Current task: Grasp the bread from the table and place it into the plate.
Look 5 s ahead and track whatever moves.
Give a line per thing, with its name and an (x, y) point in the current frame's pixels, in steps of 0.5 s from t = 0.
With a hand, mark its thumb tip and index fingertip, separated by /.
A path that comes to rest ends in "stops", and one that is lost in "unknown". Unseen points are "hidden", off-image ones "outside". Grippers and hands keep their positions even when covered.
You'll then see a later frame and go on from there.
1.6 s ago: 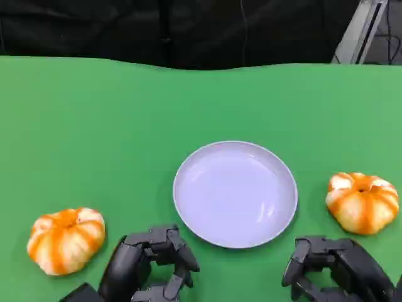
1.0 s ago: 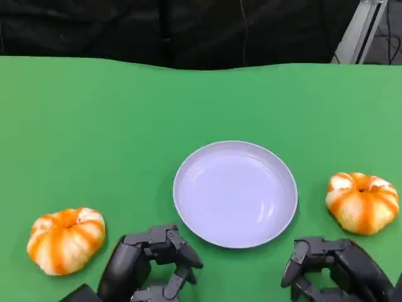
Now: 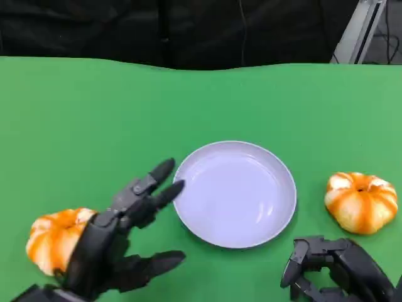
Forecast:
orange-striped bread roll: (66, 241) (66, 241) (66, 241) (66, 241) (64, 240) (64, 240) (65, 238) (69, 235) (78, 228) (98, 214) (110, 211)
left robot hand: (185, 255)/(173, 160) (143, 250)/(133, 157) (112, 253)/(102, 169) (96, 265)/(90, 200) (87, 265)/(89, 212) (84, 263)/(88, 213) (84, 260)/(89, 216) (89, 259)/(93, 219) (98, 255)/(101, 219) (117, 246)/(120, 212) (127, 246)/(132, 211)

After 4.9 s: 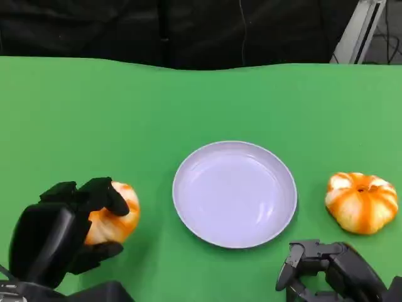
orange-striped bread roll: (104, 214) (131, 201) (158, 187) (183, 177) (204, 177) (223, 179) (231, 186) (226, 190) (223, 200) stops
left robot hand: (122, 248)/(126, 213) (147, 236)/(154, 202) (171, 225)/(181, 192) (194, 214)/(207, 183) (213, 211)/(227, 181) (229, 209)/(244, 181) (235, 212)/(254, 187) (232, 211)/(257, 174) (235, 202)/(255, 149) (235, 185)/(241, 126) (205, 173)/(204, 113)
right robot hand: (290, 286)/(277, 289) (286, 287)/(274, 291) (283, 288)/(270, 292) (280, 289)/(267, 293) (276, 290)/(263, 294) (274, 292)/(260, 296) (273, 294)/(259, 299) stops

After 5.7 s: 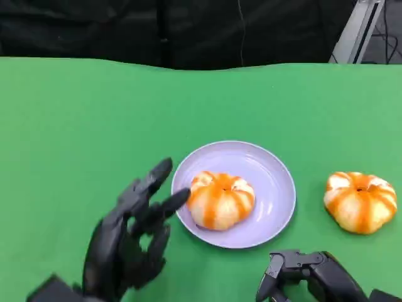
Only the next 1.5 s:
left robot hand: (168, 225)/(170, 159) (172, 244)/(186, 200) (177, 262)/(201, 241) (179, 274)/(210, 266)

